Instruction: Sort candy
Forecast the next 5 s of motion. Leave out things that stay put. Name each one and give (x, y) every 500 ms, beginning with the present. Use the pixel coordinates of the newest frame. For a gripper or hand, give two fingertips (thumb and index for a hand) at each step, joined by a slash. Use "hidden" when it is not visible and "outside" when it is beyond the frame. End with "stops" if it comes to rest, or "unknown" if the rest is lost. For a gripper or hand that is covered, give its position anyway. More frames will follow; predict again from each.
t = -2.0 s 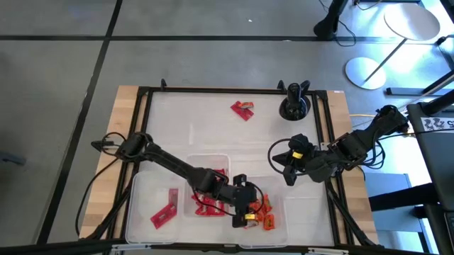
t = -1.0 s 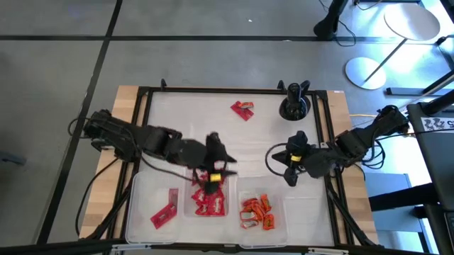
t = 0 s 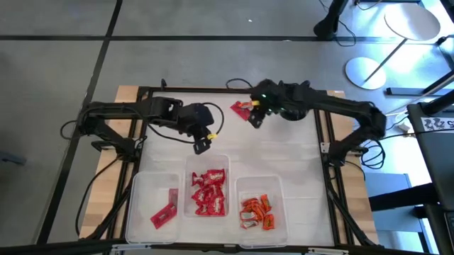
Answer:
small orange candy: (246, 105) (246, 105) (246, 105) (246, 105) (246, 105) (245, 104) (245, 103) hidden hidden (265, 178) (267, 202)
clear tray of orange candies: (261, 211) (261, 211) (261, 211) (261, 211) (262, 200) (262, 193) (262, 189) stops
hand on the right: outside outside (68, 206)/(70, 215) (101, 91)/(98, 102) (135, 40)/(128, 48) outside outside outside outside outside outside
robot's left gripper: (211, 133)/(211, 133) (204, 136)/(204, 136) (204, 141)/(204, 141) (206, 138)/(206, 138) stops
robot's right gripper: (251, 113)/(255, 107) (255, 108)/(263, 100) (252, 125)/(261, 117) (247, 118)/(248, 118) (249, 106)/(250, 106) (248, 104)/(254, 101) (242, 106)/(251, 102) (248, 107)/(249, 106) (255, 115)/(255, 115) (265, 174)/(265, 174) (261, 195)/(260, 190)

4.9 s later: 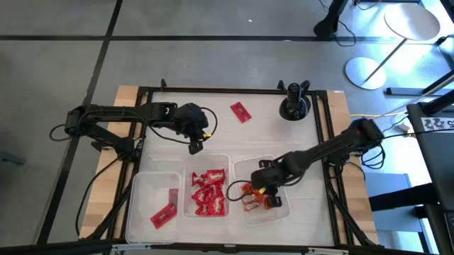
flat red candy packet: (240, 112) (240, 112) (240, 112) (240, 113) (238, 113) (234, 115) (230, 116) (215, 138) (196, 166) (178, 194) (174, 200)
robot's left gripper: (207, 137)/(208, 137) (203, 139)/(203, 139) (201, 140)/(201, 140) (200, 144)/(200, 144) (200, 144)/(200, 144) (200, 149)/(200, 149) (200, 146)/(200, 147) (192, 142)/(192, 142) (169, 132)/(169, 132) (159, 138)/(159, 138) (157, 140)/(157, 140)
robot's right gripper: (262, 191)/(262, 189) (258, 191)/(257, 179) (247, 143)/(250, 133) (239, 109)/(251, 100) (238, 122)/(249, 115) (240, 122)/(245, 118) (238, 122)/(238, 122) (242, 129)/(242, 129) (226, 168)/(226, 168) (181, 198)/(181, 198) (168, 201)/(168, 201)

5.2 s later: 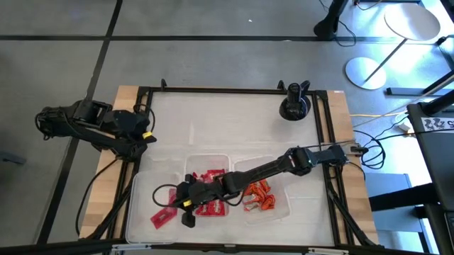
flat red candy packet: (174, 200) (170, 196) (164, 196) stops
clear tray of red candies: (207, 187) (207, 187) (207, 187) (207, 187) (207, 187) (207, 188) (207, 191) (208, 195) (204, 206) (203, 212) (203, 212)
robot's left gripper: (156, 140)/(156, 140) (156, 140)/(156, 140) (159, 139)/(159, 140) (174, 138)/(174, 138) (199, 151)/(199, 153) (209, 148)/(209, 160) (207, 156)/(207, 164) (207, 166)/(207, 167) (204, 182)/(204, 182) (205, 180)/(205, 183) (208, 170)/(207, 182)
robot's right gripper: (171, 205)/(171, 205) (166, 209)/(167, 198) (202, 191)/(202, 191) (252, 190)/(252, 190) (256, 198)/(256, 198) stops

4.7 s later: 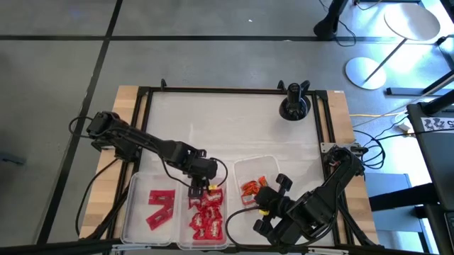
small orange candy: hidden hidden (267, 204) (267, 204) (267, 204) (266, 205) (262, 212) (256, 222) (258, 225) stops
clear tray of orange candies: (262, 189) (262, 189) (262, 189) (262, 189) (262, 189) (261, 191) (258, 197) (253, 209) (254, 212) stops
robot's left gripper: (206, 176)/(206, 183) (204, 163)/(203, 175) (184, 155)/(184, 168) (179, 161)/(179, 175) stops
robot's right gripper: (256, 198)/(256, 197) (258, 196)/(258, 195) (286, 183)/(287, 183) (284, 179)/(295, 177) (273, 184)/(286, 181) (276, 186)/(277, 186) (277, 196)/(277, 196) (268, 206)/(268, 206) (268, 208)/(268, 208) stops

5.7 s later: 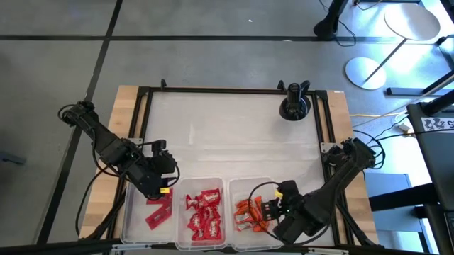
robot's left gripper: (177, 164)/(177, 177) (189, 160)/(188, 174) (203, 136)/(200, 149) (202, 129)/(199, 142) (192, 117)/(190, 131) (193, 118)/(193, 130) (190, 126)/(189, 137) (187, 136)/(187, 144) (185, 141)/(184, 150) stops
robot's right gripper: (271, 206)/(284, 205) (261, 180)/(267, 171) (286, 139)/(286, 138) (271, 128)/(271, 128) (273, 113)/(273, 113) (280, 117)/(280, 117) (285, 128)/(286, 128) (287, 135)/(287, 135) stops

